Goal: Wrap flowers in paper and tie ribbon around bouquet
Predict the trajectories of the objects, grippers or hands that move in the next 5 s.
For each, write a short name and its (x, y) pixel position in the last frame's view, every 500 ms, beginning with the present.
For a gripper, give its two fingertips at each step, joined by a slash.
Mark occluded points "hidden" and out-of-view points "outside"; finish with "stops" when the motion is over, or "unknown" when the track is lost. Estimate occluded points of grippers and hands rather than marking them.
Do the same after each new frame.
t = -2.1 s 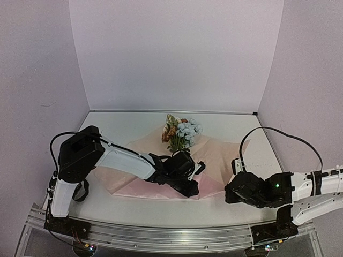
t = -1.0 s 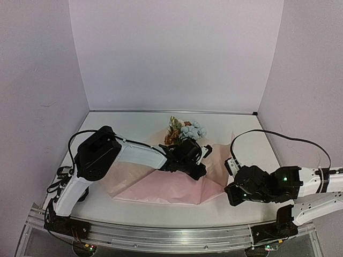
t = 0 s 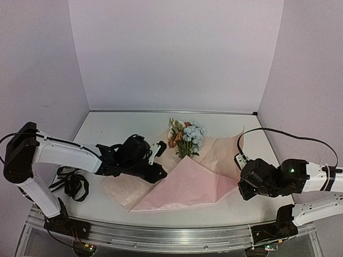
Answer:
pink wrapping paper: (175, 171) (173, 173) (168, 174) (163, 174) (161, 173) (160, 172) (159, 172) stops
left gripper: (167, 174)/(166, 176) (159, 188)/(157, 190) (157, 191)/(156, 193) (160, 175)/(158, 178) (164, 160)/(162, 162) (166, 160)/(165, 162) (166, 160)/(164, 162) (164, 160)/(163, 162) (163, 159)/(162, 160) (160, 147)/(159, 148) (186, 176)/(184, 178)
right gripper: (238, 184)/(239, 186) (223, 181)/(224, 183) (199, 185)/(201, 187) (182, 189)/(183, 192) (177, 189)/(179, 191) (175, 188)/(177, 190) (180, 189)/(181, 191) (188, 194)/(189, 196) (192, 199)/(193, 201) stops

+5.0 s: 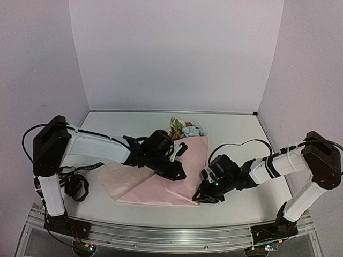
left gripper: (186, 176)/(184, 178) (185, 192)/(183, 194) (185, 192)/(183, 194) (185, 192)/(183, 194) (185, 192)/(183, 194) (185, 192)/(183, 194) (185, 192)/(183, 194) (184, 188)/(183, 190) (173, 183)/(172, 185) (137, 191)/(135, 193) (121, 194)/(119, 196)
right gripper: (192, 199)/(193, 201) (192, 199)/(193, 201) (193, 190)/(195, 192) (195, 181)/(197, 184) (196, 172)/(199, 176) (200, 157)/(203, 161) (205, 144)/(207, 148) (208, 137)/(211, 141) (203, 146)/(207, 149) (180, 177)/(185, 180) (169, 182)/(173, 184)

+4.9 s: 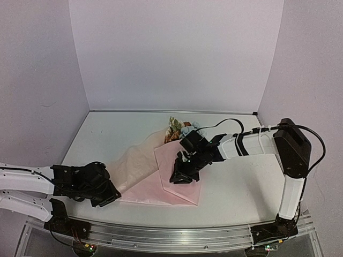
pink wrapping paper: (156, 170) (158, 169) (160, 168) (161, 167) (161, 167) (164, 166) (168, 164) (173, 162) (176, 163) (179, 163) (182, 163)
left gripper: (121, 195)/(119, 197) (121, 193)/(119, 195) (120, 190)/(119, 192) (120, 189)/(118, 191) (120, 188)/(118, 190) (126, 182)/(125, 185) (136, 174)/(135, 177) (146, 166)/(145, 169) (163, 168)/(162, 170) (180, 170)/(179, 172) (193, 171)/(191, 173)
right gripper: (169, 181)/(174, 183) (166, 184)/(171, 186) (163, 186)/(168, 189) (162, 190)/(165, 192) (161, 193)/(163, 195) (168, 192)/(171, 194) (181, 187)/(186, 190) (193, 183)/(202, 185) (199, 178)/(209, 182) (205, 172)/(217, 178) (207, 165)/(221, 173)

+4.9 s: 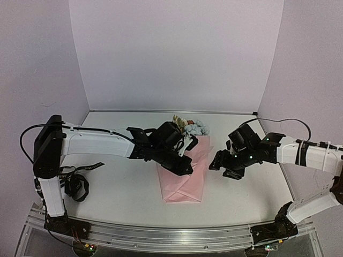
left gripper: (193, 171)/(191, 173) (193, 172)/(191, 174) (193, 173)/(191, 175) (184, 179)/(182, 182) (169, 185)/(168, 188) (167, 190)/(166, 193) (166, 196)/(164, 198) (169, 197)/(167, 199) (172, 199)/(170, 201) stops
right gripper: (209, 168)/(223, 175) (201, 158)/(214, 168) (200, 156)/(205, 159) (204, 158)/(205, 159) (204, 160)/(206, 162) (203, 157)/(204, 159) (202, 154)/(203, 155) (196, 162)/(198, 164) (189, 170)/(192, 173) (182, 182)/(185, 185) (188, 187)/(191, 189)

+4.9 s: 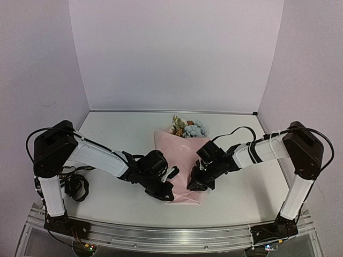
left gripper: (174, 199)/(173, 201) (174, 199)/(173, 201) (175, 193)/(174, 195) (174, 182)/(172, 184) (170, 183)/(168, 185) (166, 184)/(165, 186) (163, 173)/(162, 175) (161, 161)/(160, 163) (156, 154)/(154, 156) (170, 166)/(168, 169) (167, 165)/(166, 168)
right gripper: (187, 188)/(190, 190) (198, 183)/(200, 185) (192, 179)/(195, 181) (184, 178)/(186, 180) (181, 186)/(183, 188) (179, 192)/(181, 194) stops

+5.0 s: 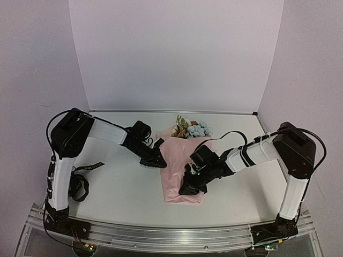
black printed ribbon: (73, 182) (73, 182) (73, 182) (73, 182) (73, 182) (73, 182) (73, 181) (74, 180) (83, 173) (114, 163) (126, 165)
left gripper: (167, 165)/(166, 168) (164, 147)/(163, 150) (158, 132)/(156, 135) (144, 121)/(143, 123) (119, 129)/(114, 133) (86, 161)/(74, 169) (79, 171)/(67, 175) (77, 171)/(75, 172) (111, 147)/(109, 148) (167, 140)/(165, 143) (180, 142)/(178, 144)
right gripper: (178, 193)/(181, 194) (178, 193)/(181, 194) (178, 193)/(181, 195) (179, 188)/(183, 190) (185, 184)/(192, 187) (196, 186)/(206, 188) (203, 187)/(204, 189) (206, 187)/(207, 189) (210, 180)/(211, 182) (202, 169)/(203, 172) (188, 156)/(190, 163)

